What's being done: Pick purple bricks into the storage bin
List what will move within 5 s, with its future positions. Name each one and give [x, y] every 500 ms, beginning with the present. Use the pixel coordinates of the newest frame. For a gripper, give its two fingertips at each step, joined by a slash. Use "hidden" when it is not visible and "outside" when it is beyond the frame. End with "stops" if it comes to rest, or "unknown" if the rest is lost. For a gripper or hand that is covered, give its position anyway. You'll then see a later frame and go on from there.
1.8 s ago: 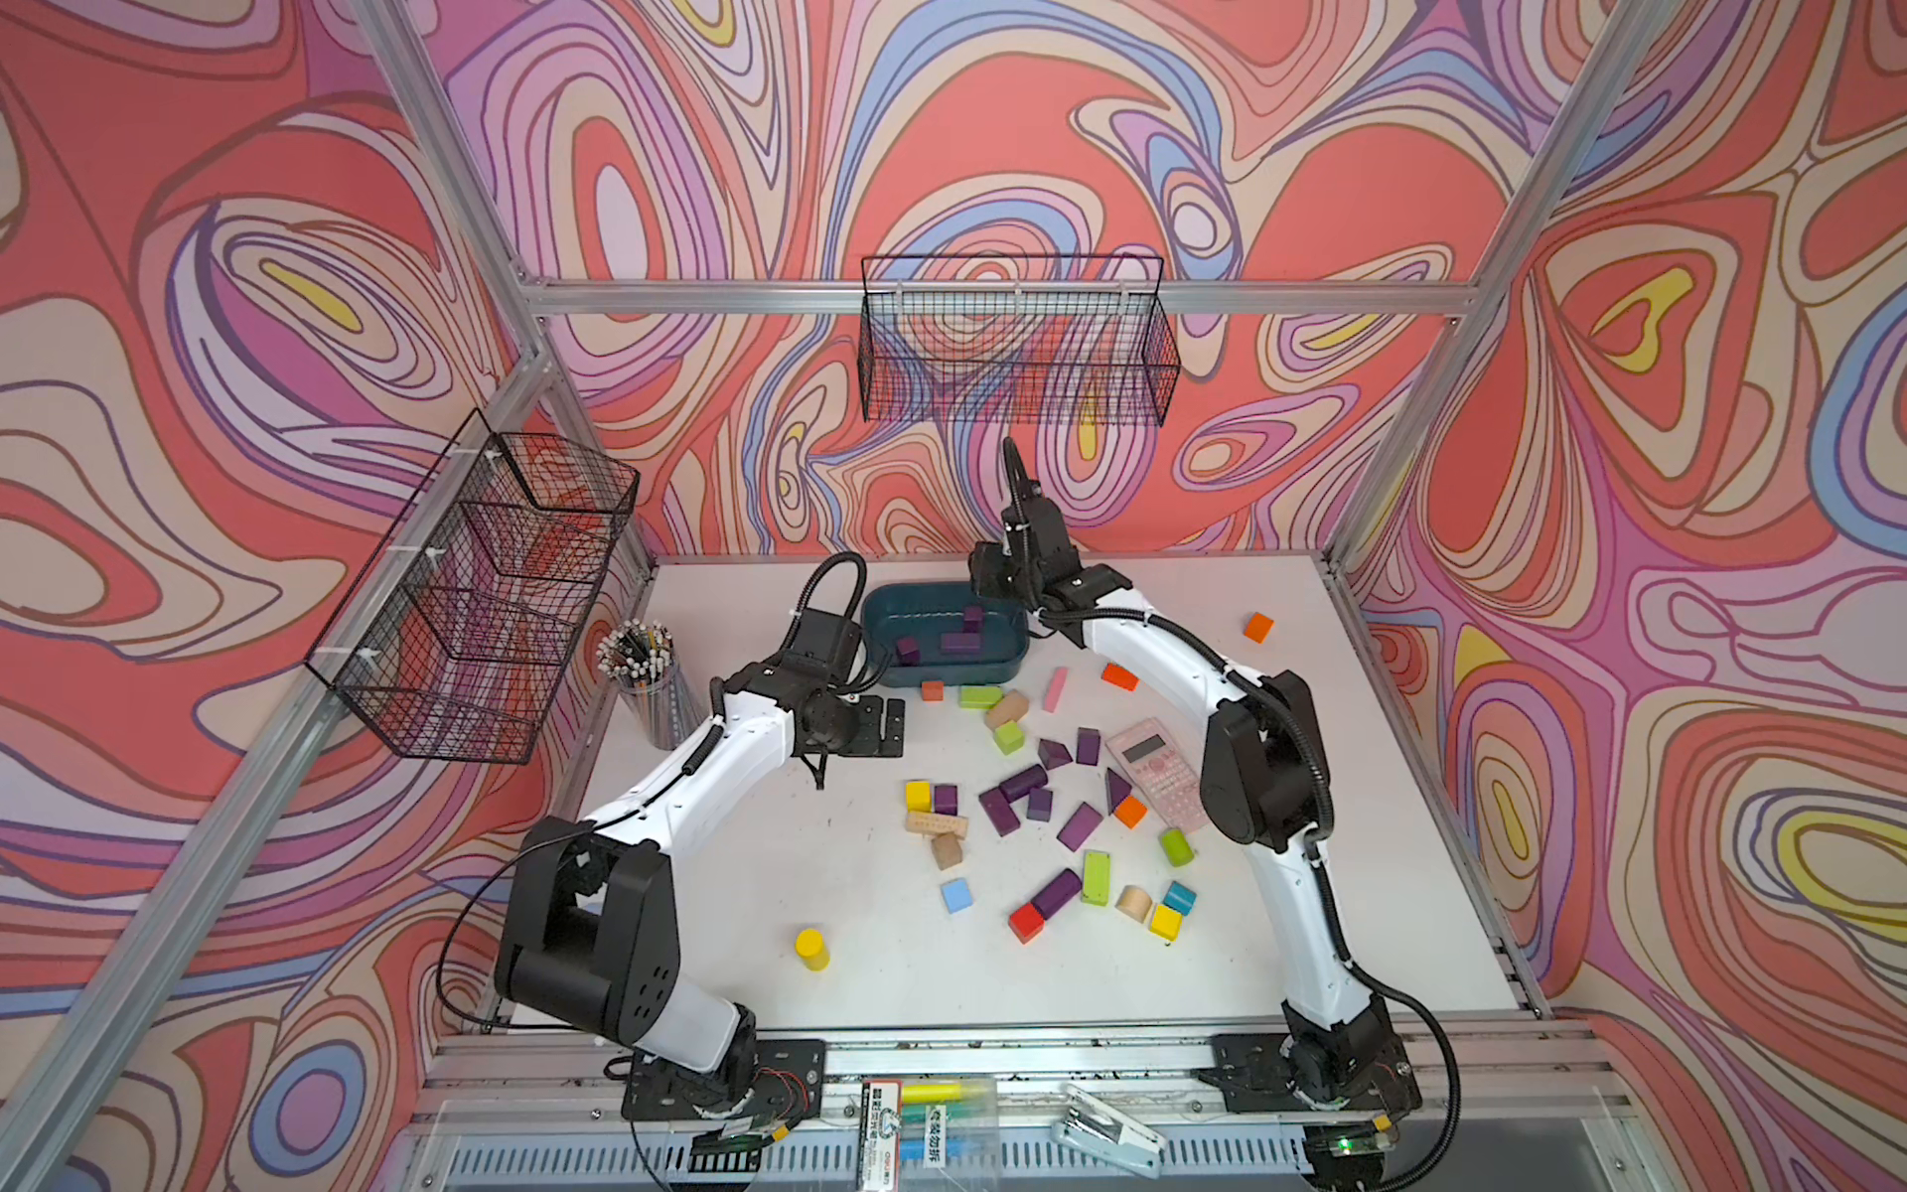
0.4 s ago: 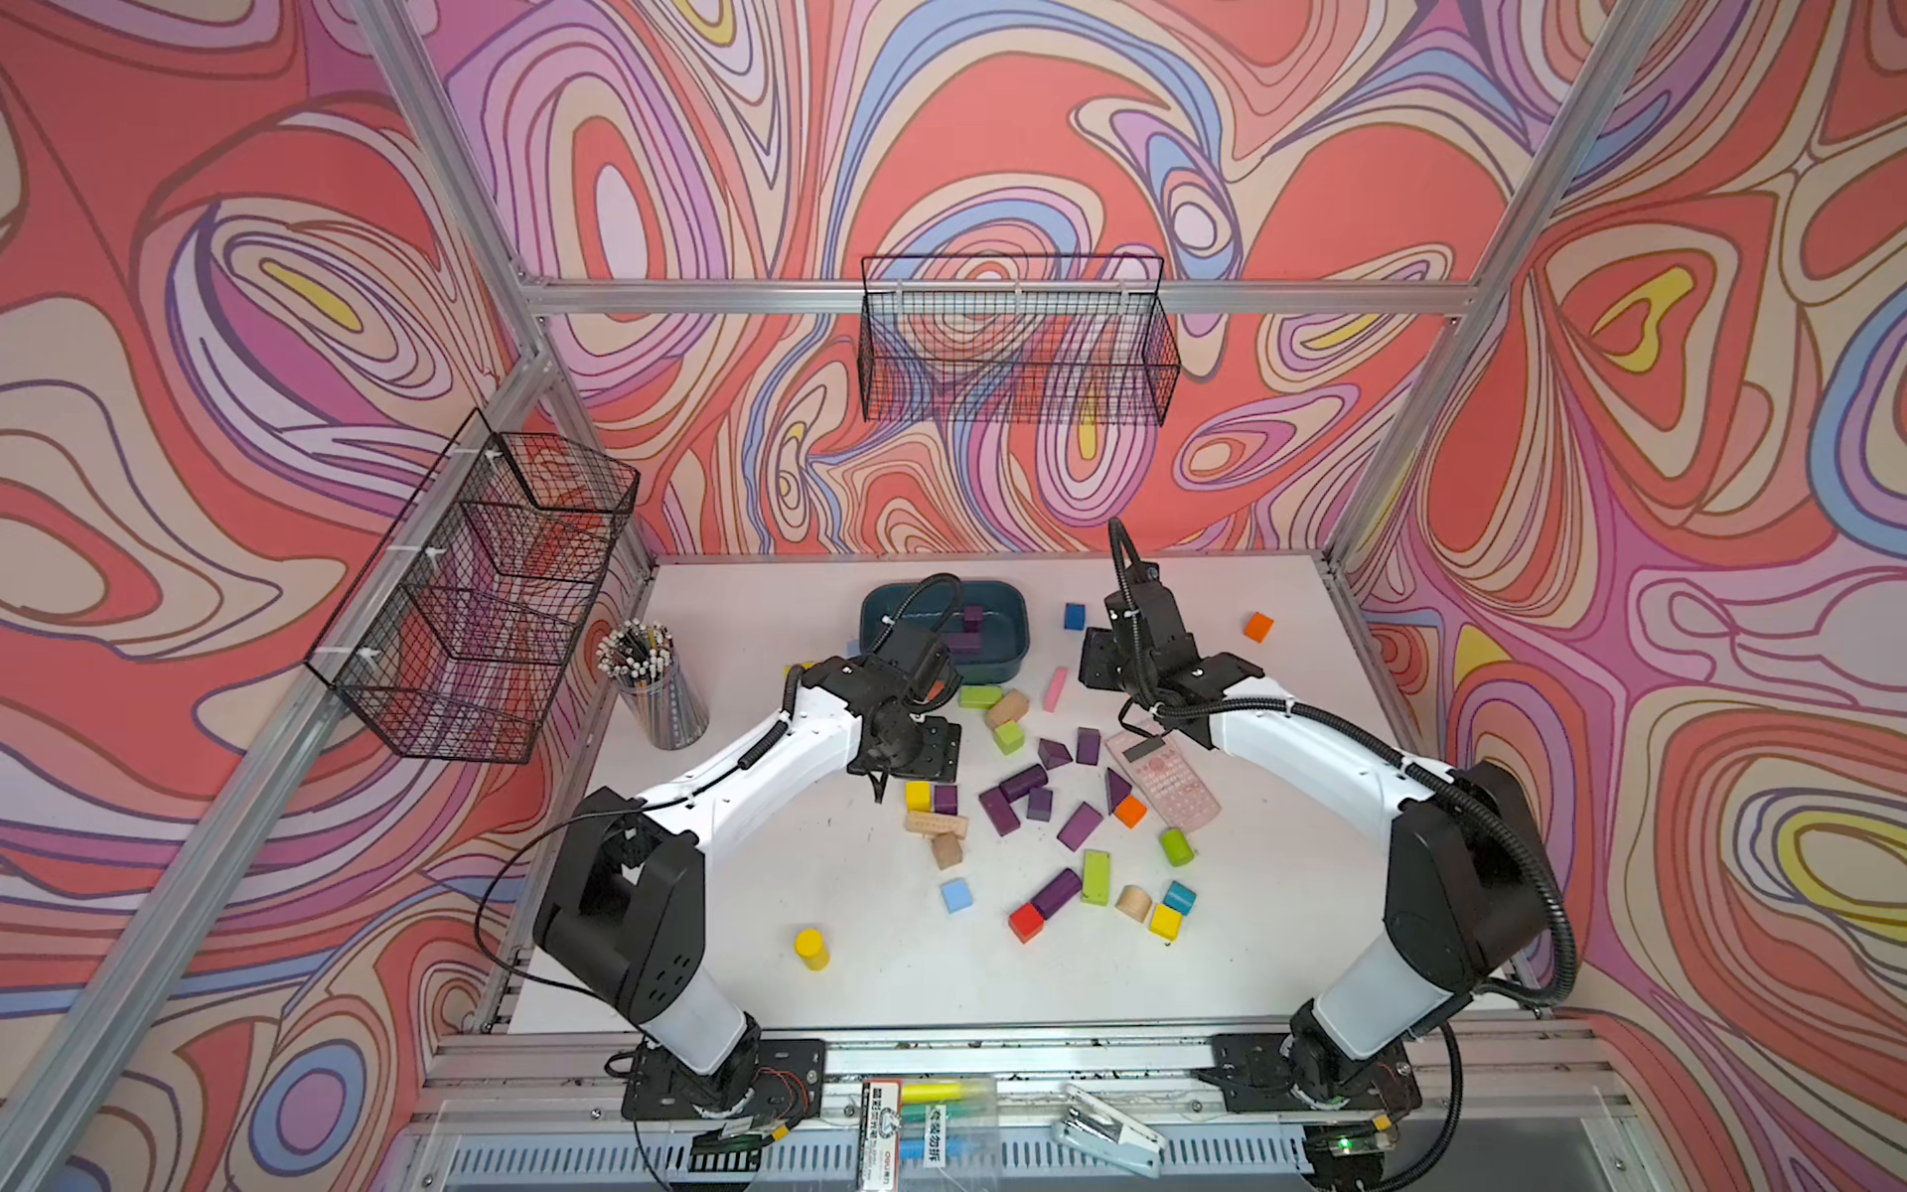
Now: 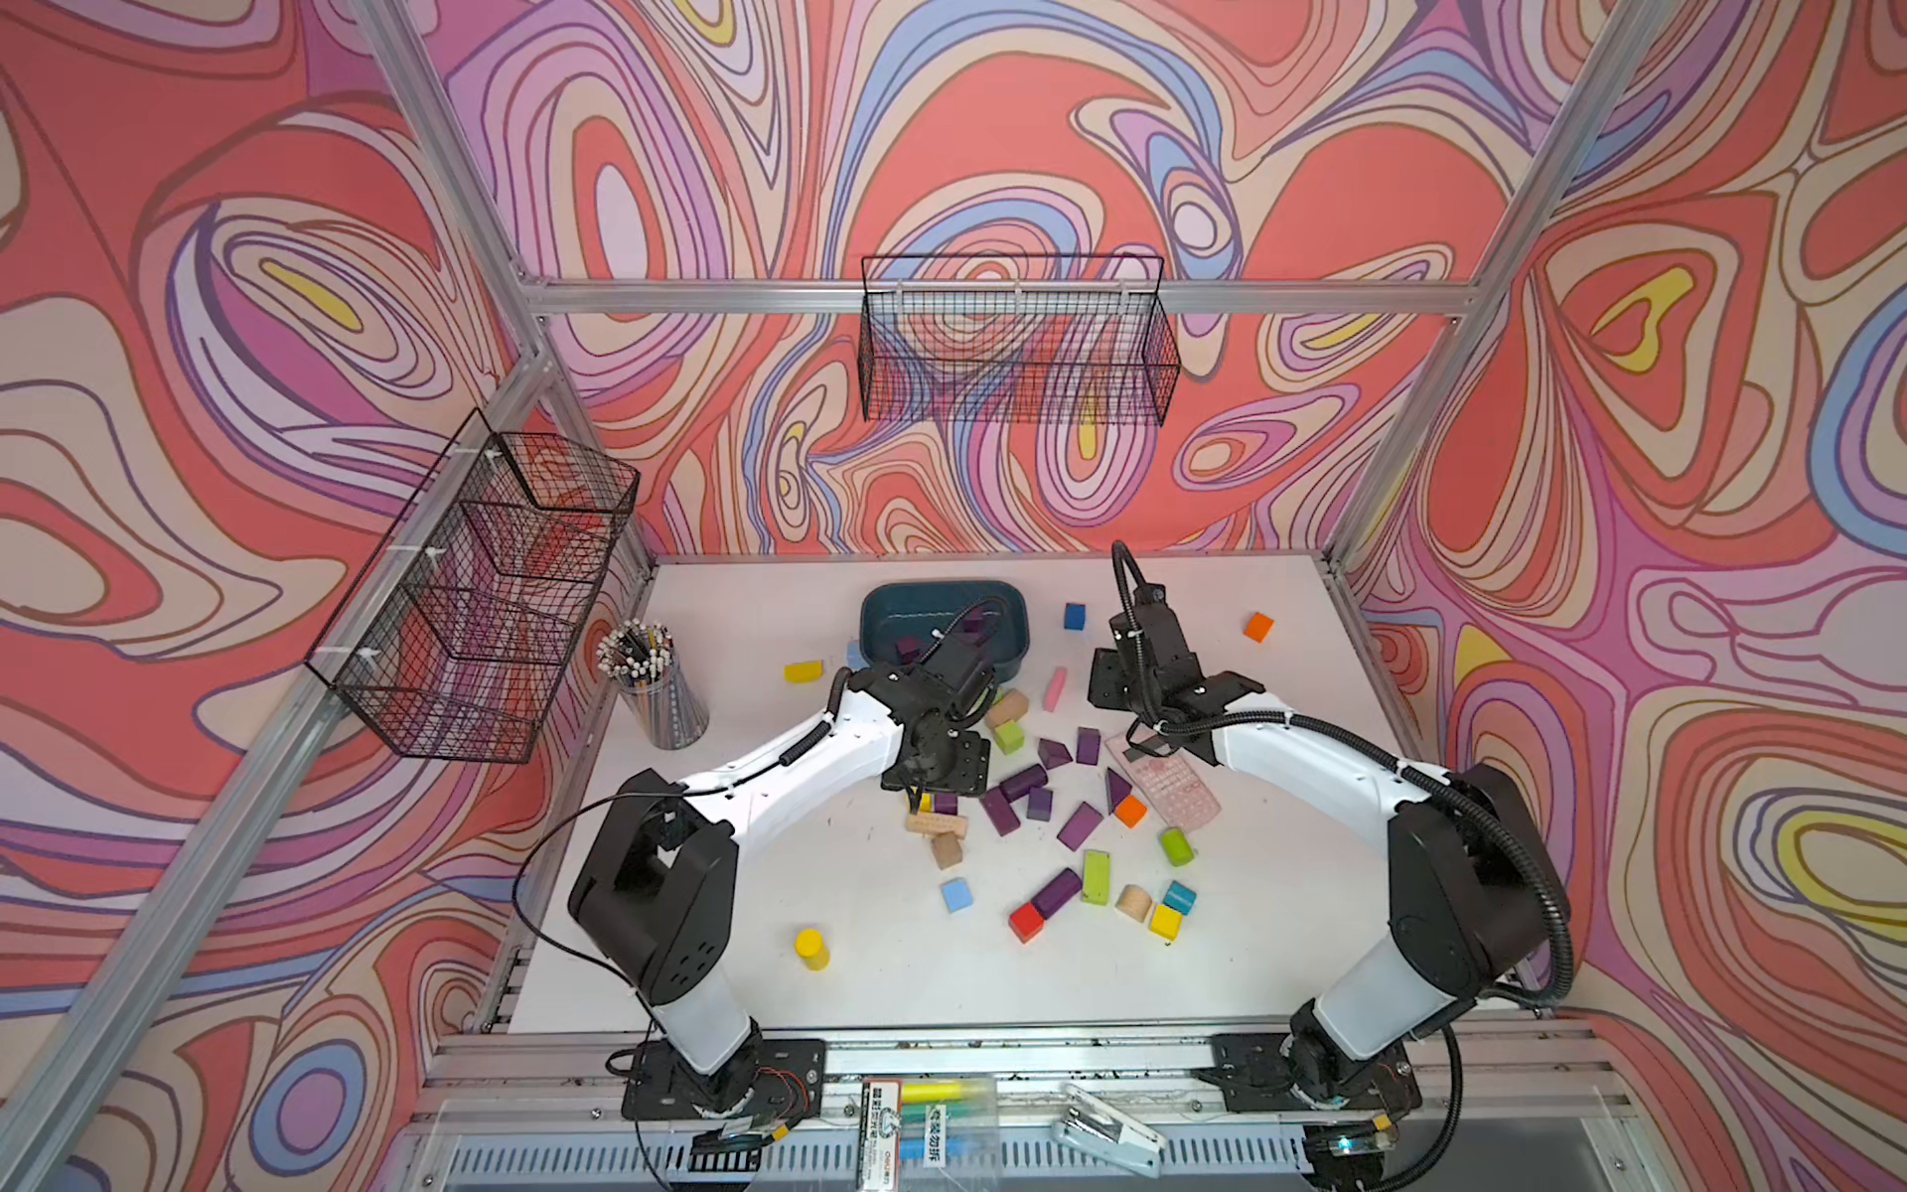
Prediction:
small purple cube: [945, 799] [945, 799] [945, 799] [945, 799] [945, 799] [945, 799] [945, 799] [945, 797] [949, 779] [953, 750] [953, 724]
robot's left gripper: [919, 779]/[976, 783] [941, 806]/[993, 810] [938, 808]/[990, 812] [941, 808]/[991, 812] [932, 804]/[982, 806] [932, 800]/[979, 802] [941, 802]/[974, 803] [944, 801]/[966, 802] [947, 784]/[969, 785] [960, 749]/[982, 749] [955, 713]/[977, 713]

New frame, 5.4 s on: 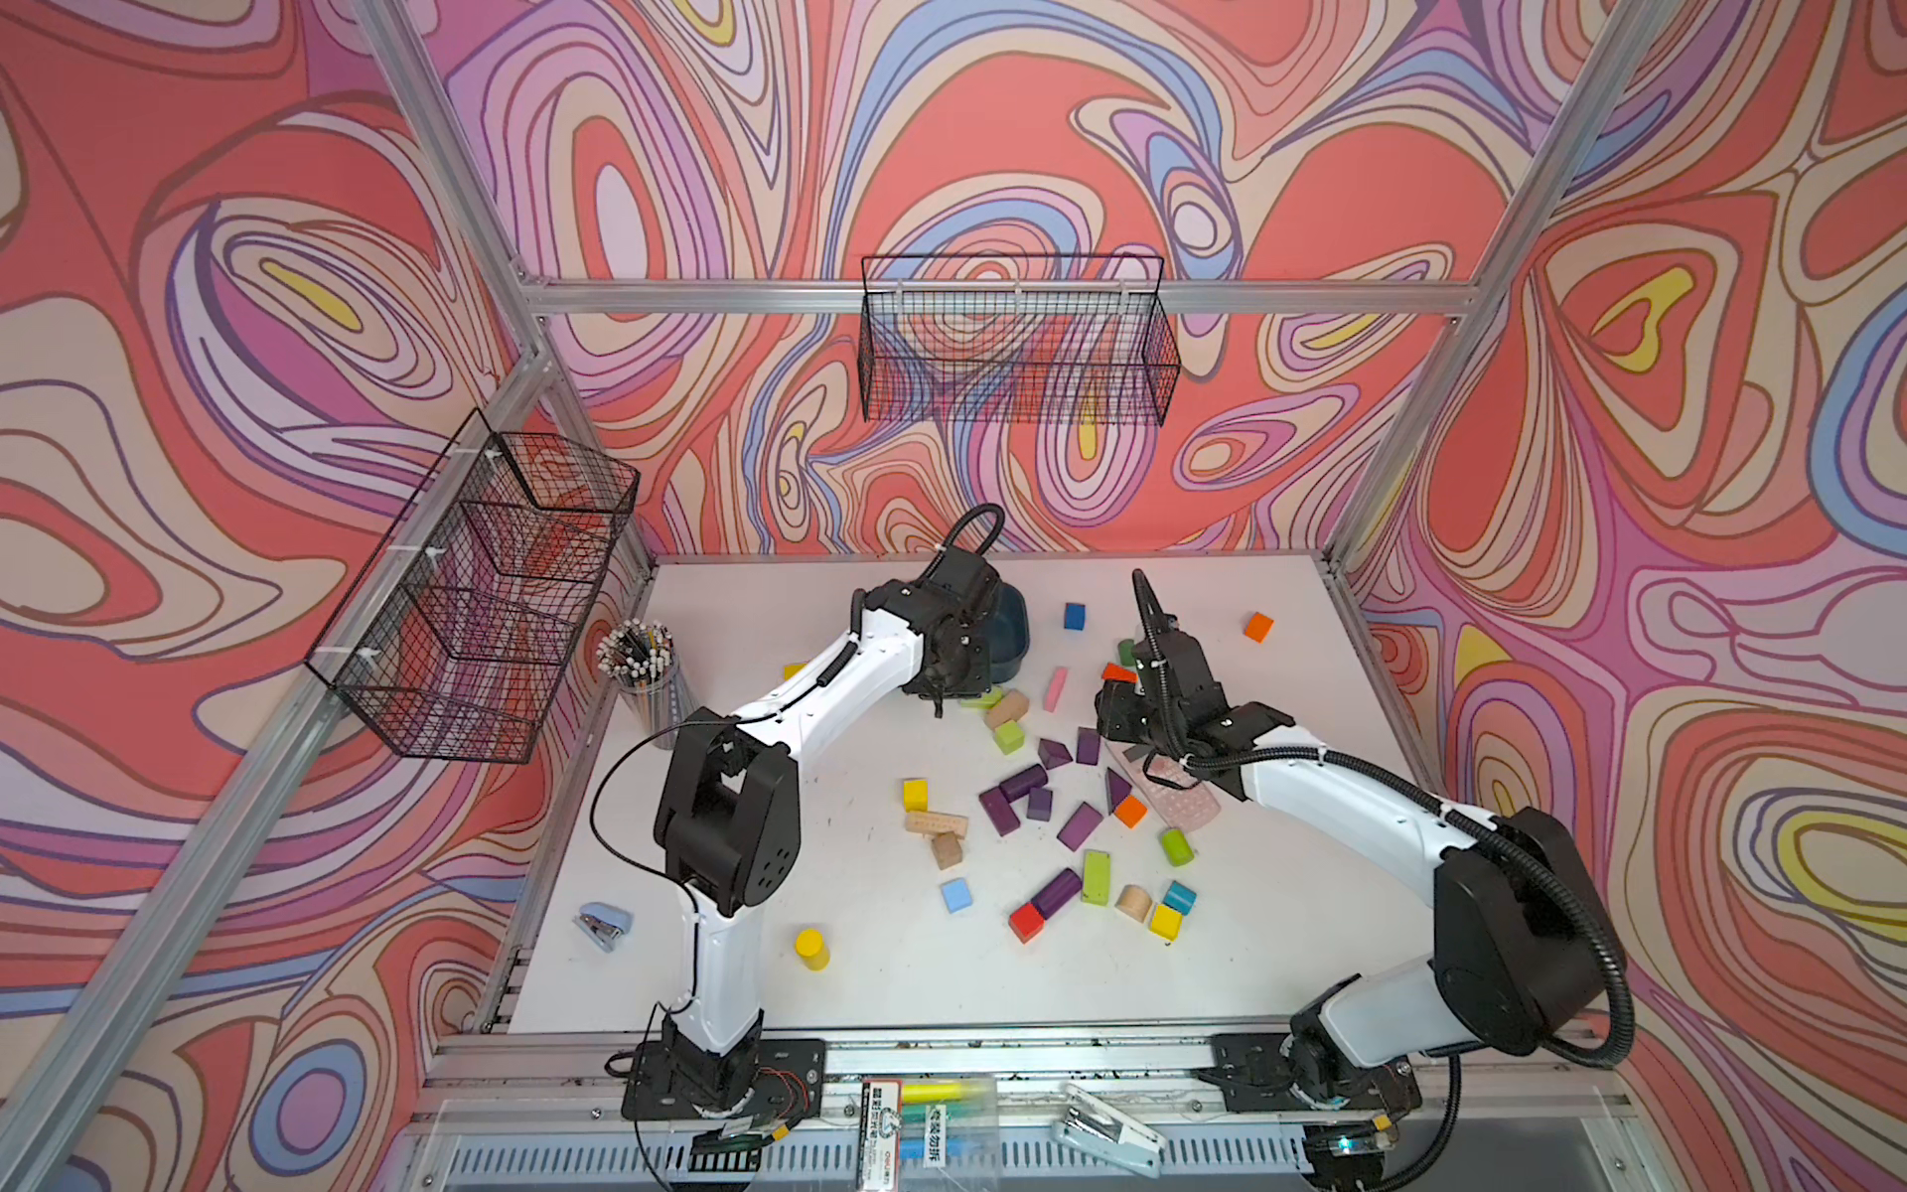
robot's left gripper: [950, 686]/[972, 686] [926, 654]/[947, 652] [904, 633]/[925, 630] [895, 625]/[915, 624] [891, 620]/[910, 619] [888, 623]/[906, 622] [883, 620]/[911, 617] [877, 608]/[915, 604] [862, 625]/[913, 620] [870, 666]/[938, 666] [897, 708]/[961, 728]

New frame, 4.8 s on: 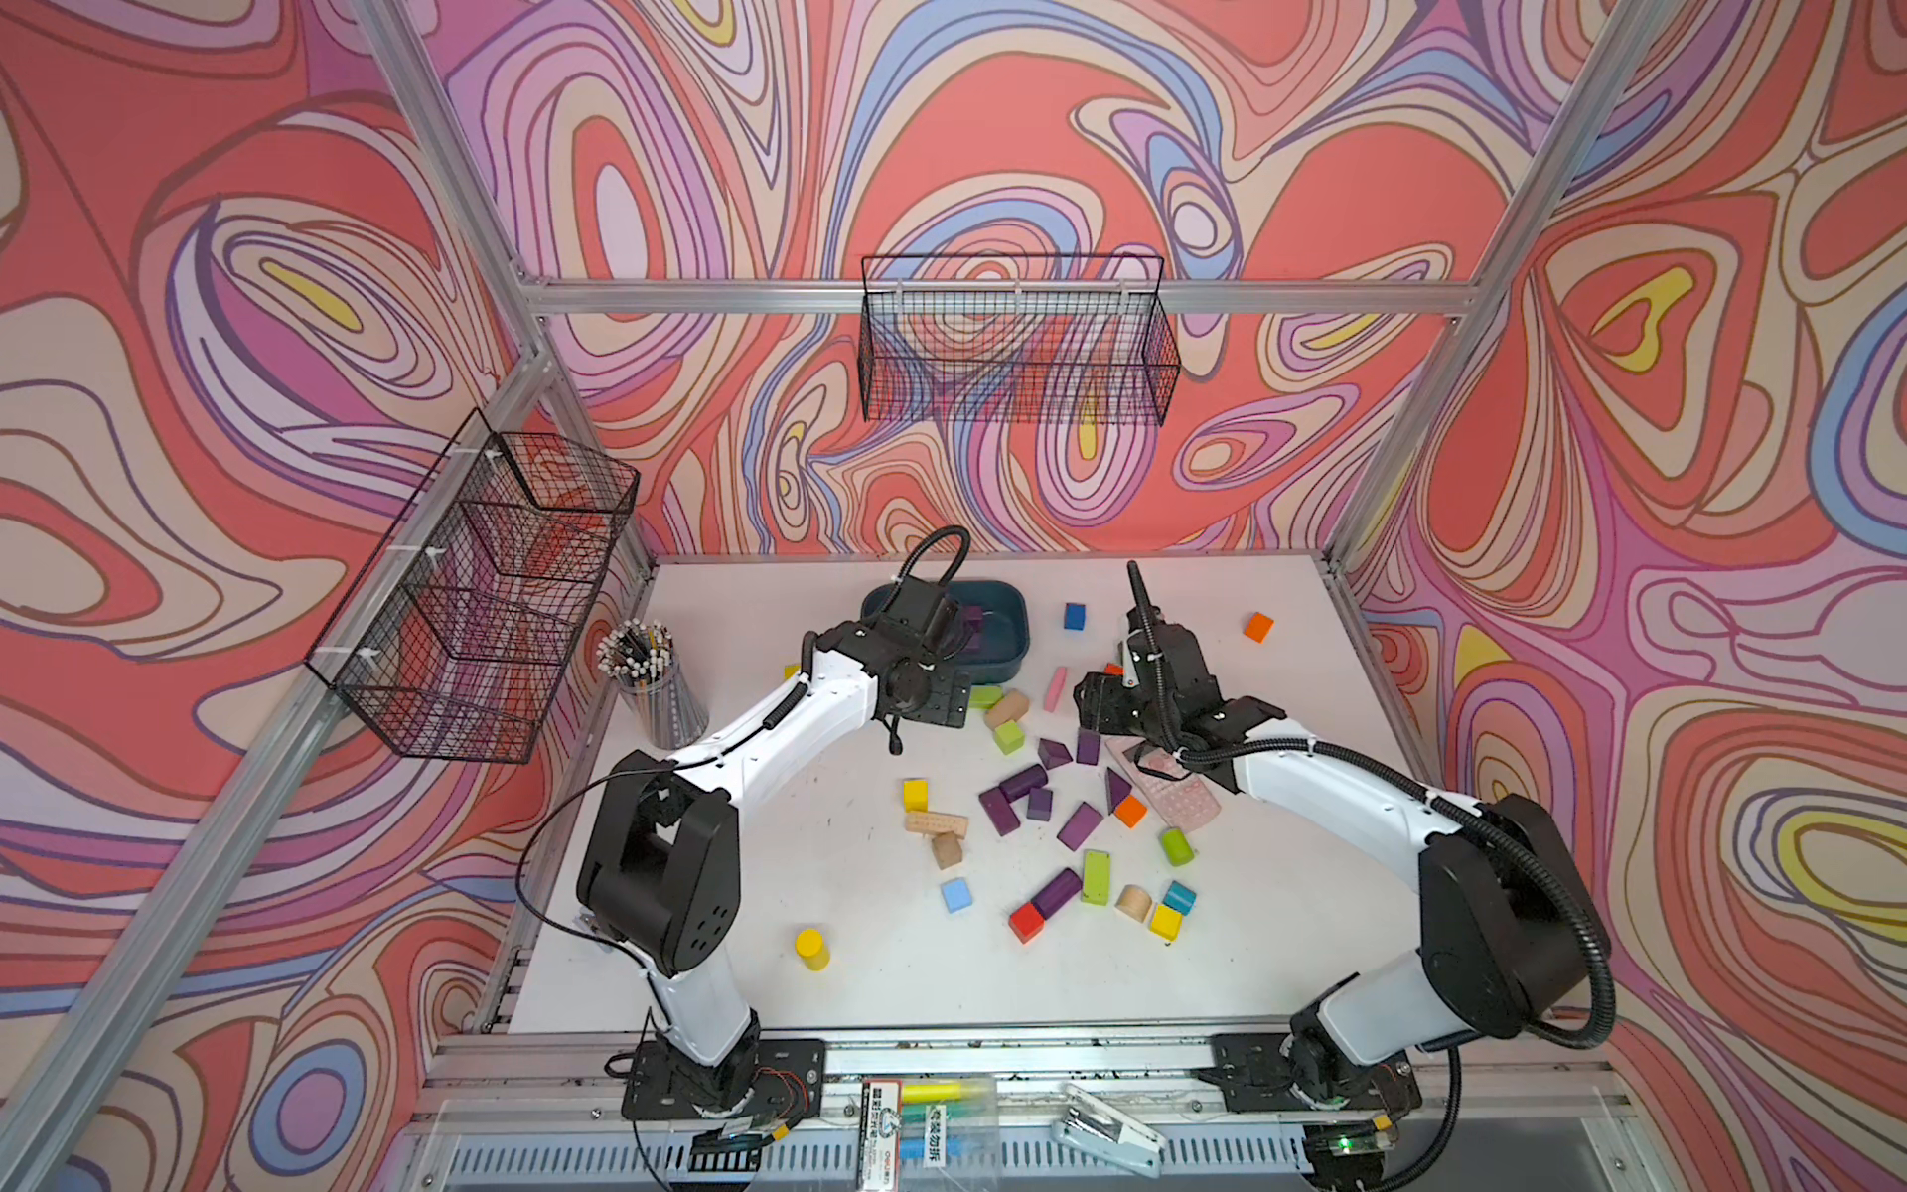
long purple brick: [1022, 781] [1022, 781] [1022, 781] [1022, 781] [1022, 781] [1022, 781] [1022, 781] [1026, 770] [1022, 741] [1006, 710] [984, 688]
robot's left gripper: [887, 692]/[955, 704] [914, 715]/[973, 746] [955, 738]/[1000, 779] [987, 751]/[1020, 789] [1003, 767]/[1025, 796] [1008, 771]/[1027, 795] [1014, 775]/[1030, 795] [1020, 764]/[1033, 780] [1014, 729]/[1028, 744] [998, 700]/[1015, 712] [987, 685]/[1006, 693]
robot's right gripper: [1076, 692]/[1122, 696] [1102, 691]/[1149, 699] [1132, 702]/[1179, 715] [1152, 710]/[1198, 726] stops

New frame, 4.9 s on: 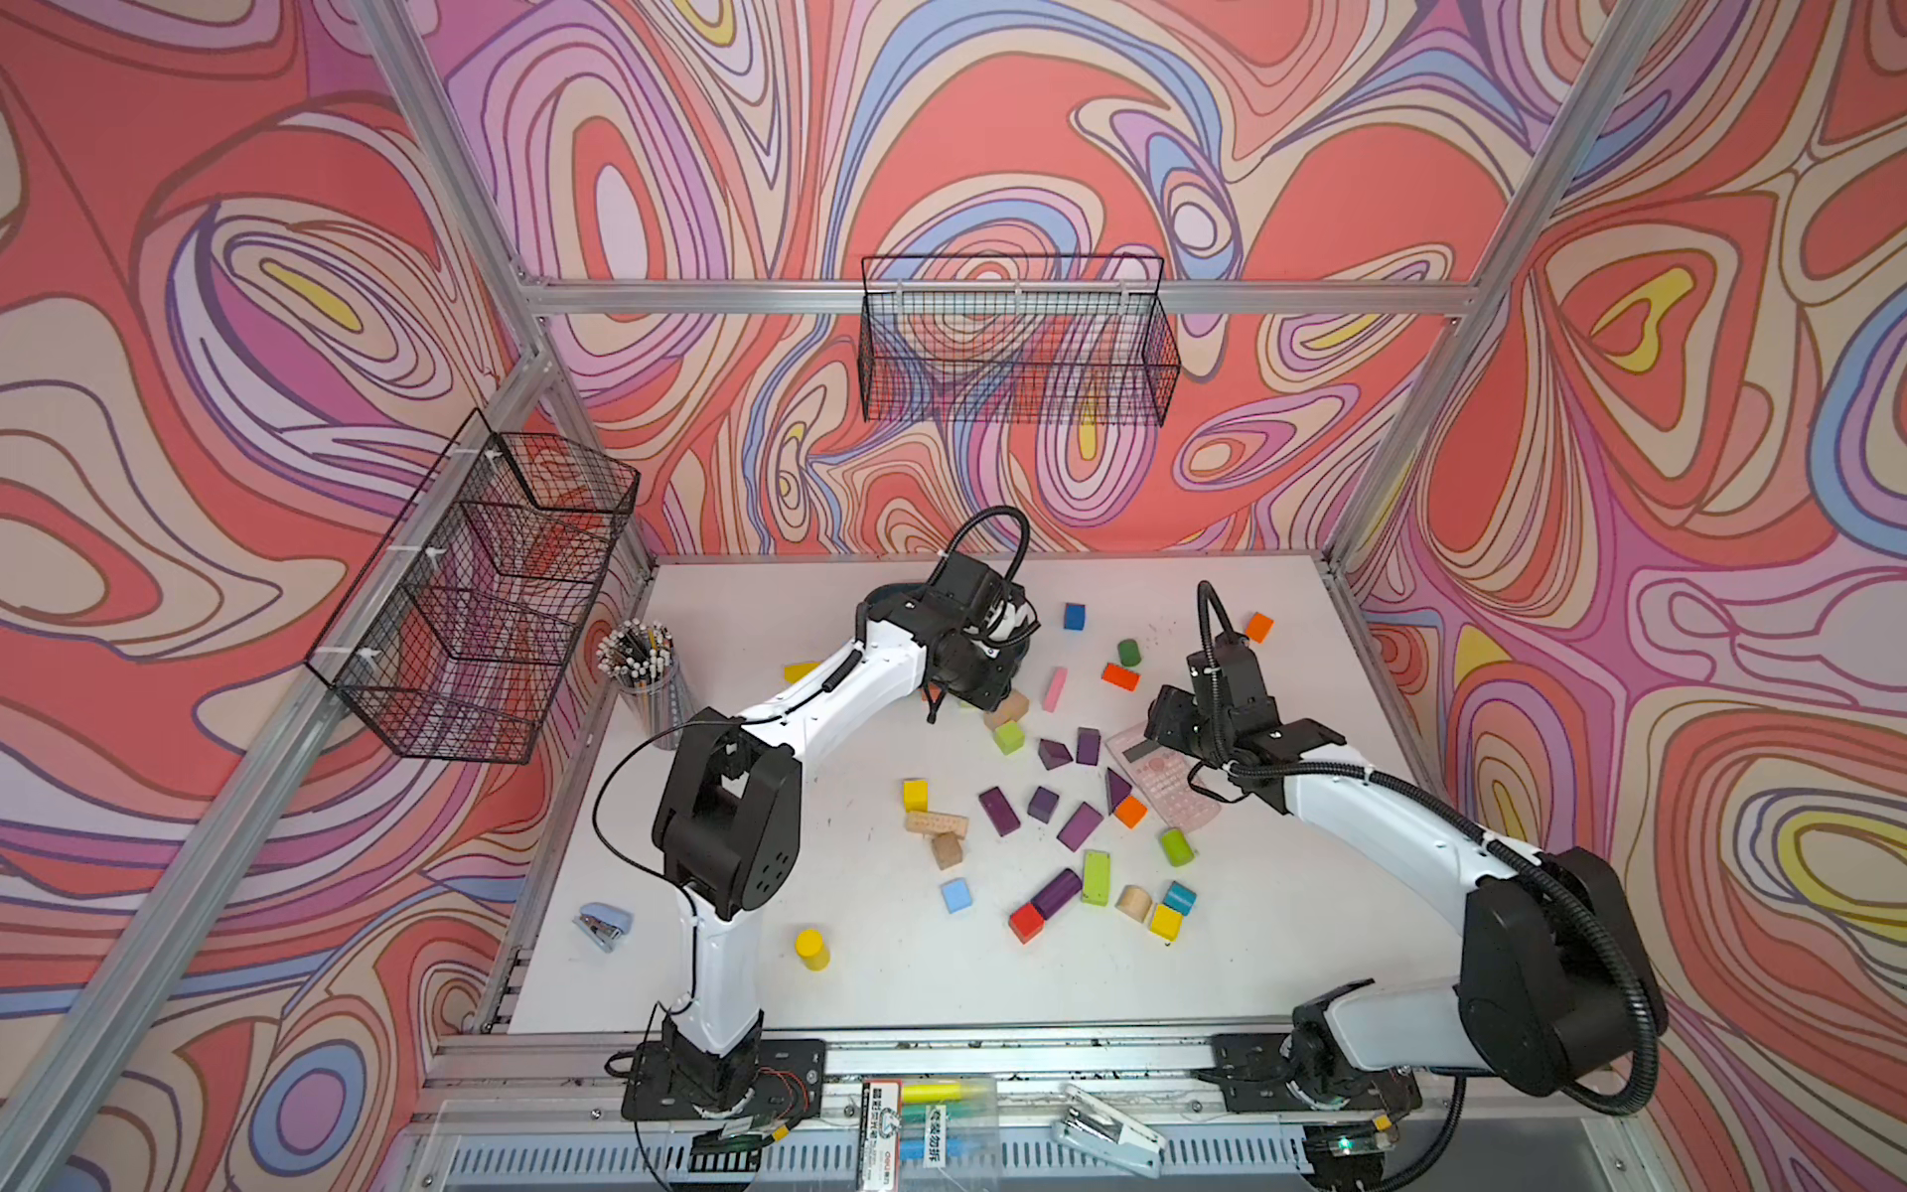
long purple brick: [989, 691] [965, 673] [936, 650] stops
robot's left gripper: [989, 685]/[1008, 693] [977, 671]/[997, 675] [947, 635]/[966, 634] [925, 631]/[943, 627] [924, 624]/[942, 620] [927, 637]/[944, 632] [924, 643]/[945, 637] [914, 642]/[950, 631] [904, 642]/[958, 626] [890, 645]/[950, 628] [892, 682]/[955, 669]
robot's right gripper: [1152, 708]/[1197, 725] [1155, 700]/[1199, 717] [1154, 699]/[1198, 716] [1142, 692]/[1184, 707] [1086, 661]/[1124, 671] [1041, 649]/[1078, 655] [1040, 655]/[1076, 662] [1044, 660]/[1081, 667] stops

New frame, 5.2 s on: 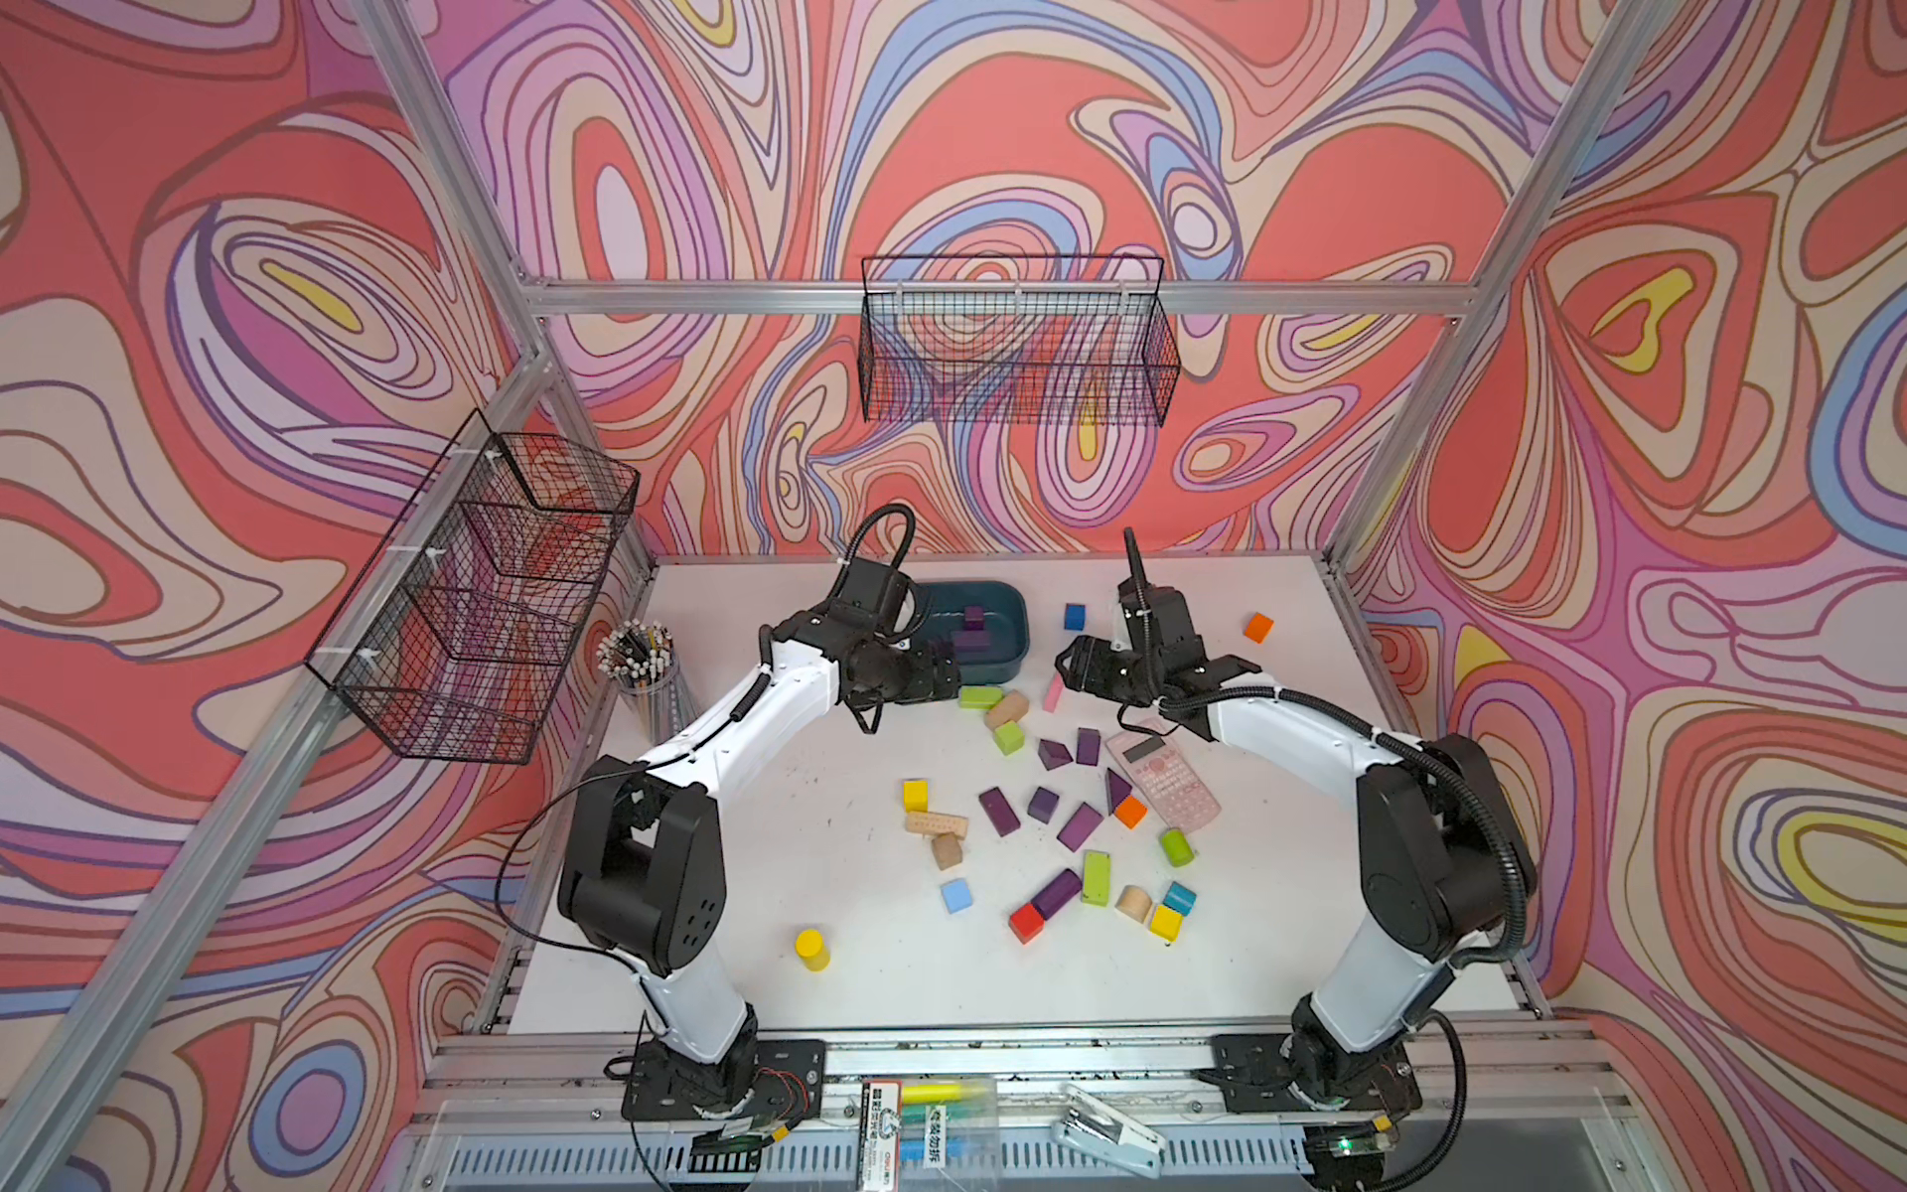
robot's left gripper: [897, 692]/[960, 682] [896, 733]/[962, 722] [908, 756]/[975, 742] [937, 768]/[988, 754] [960, 784]/[1005, 772] [979, 793]/[1014, 784] [981, 803]/[1013, 794] [983, 812]/[1011, 804] [985, 813]/[1008, 806] [984, 809]/[1006, 803] [963, 796]/[987, 794]
robot's right gripper: [1057, 661]/[1094, 672] [1063, 671]/[1101, 683] [1078, 680]/[1117, 692] [1091, 685]/[1131, 697] [1102, 687]/[1143, 699] [1106, 687]/[1148, 699] stops

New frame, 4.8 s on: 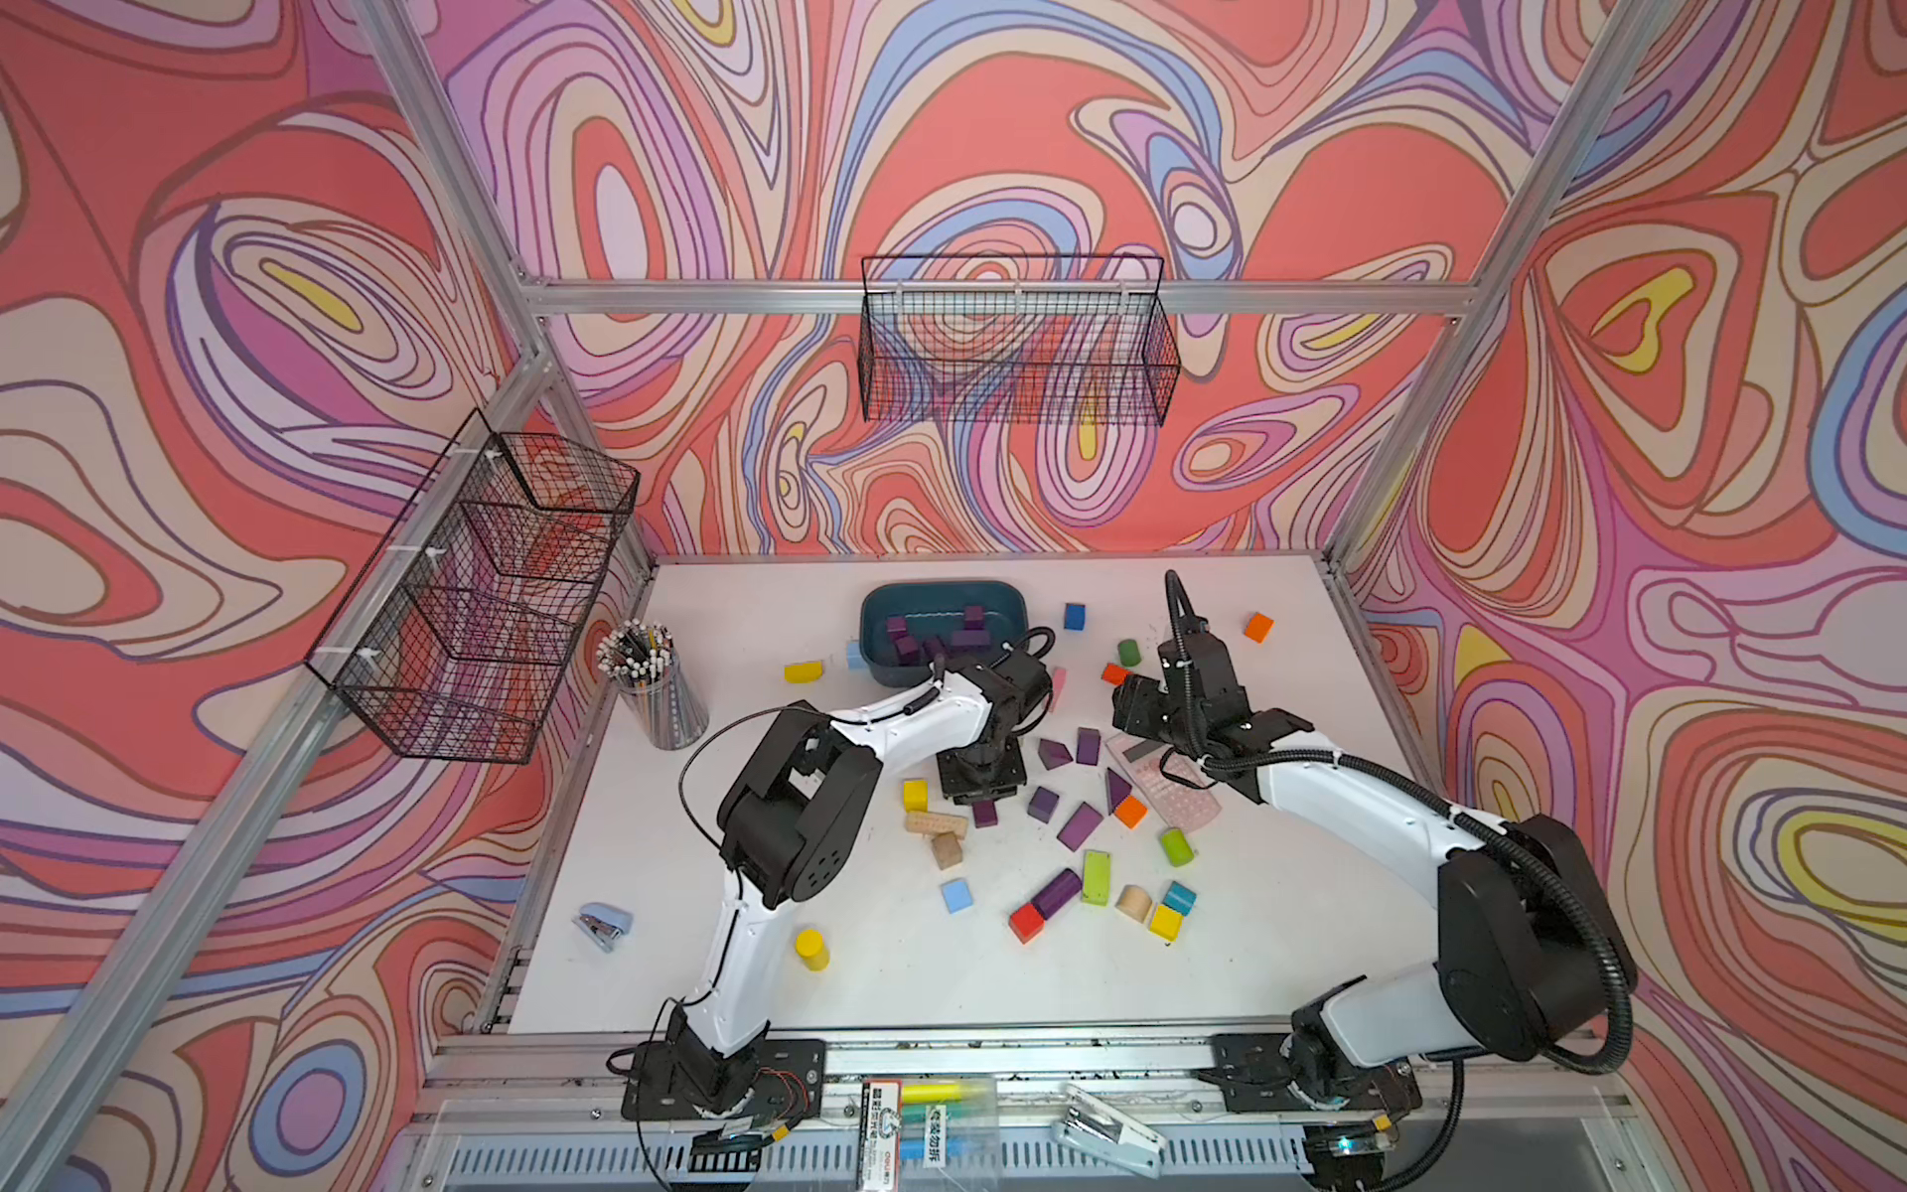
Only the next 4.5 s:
purple rectangular brick: [983, 805] [965, 790] [961, 763] [963, 743] [967, 719] [956, 679] [939, 649] [931, 637] stops
robot's left gripper: [971, 801]/[994, 797] [955, 785]/[978, 783] [954, 764]/[978, 763] [946, 738]/[968, 731] [960, 722]/[981, 712] [960, 686]/[977, 674] [944, 650]/[959, 636] [935, 635]/[948, 621] [935, 616]/[948, 602] [935, 620]/[948, 606]

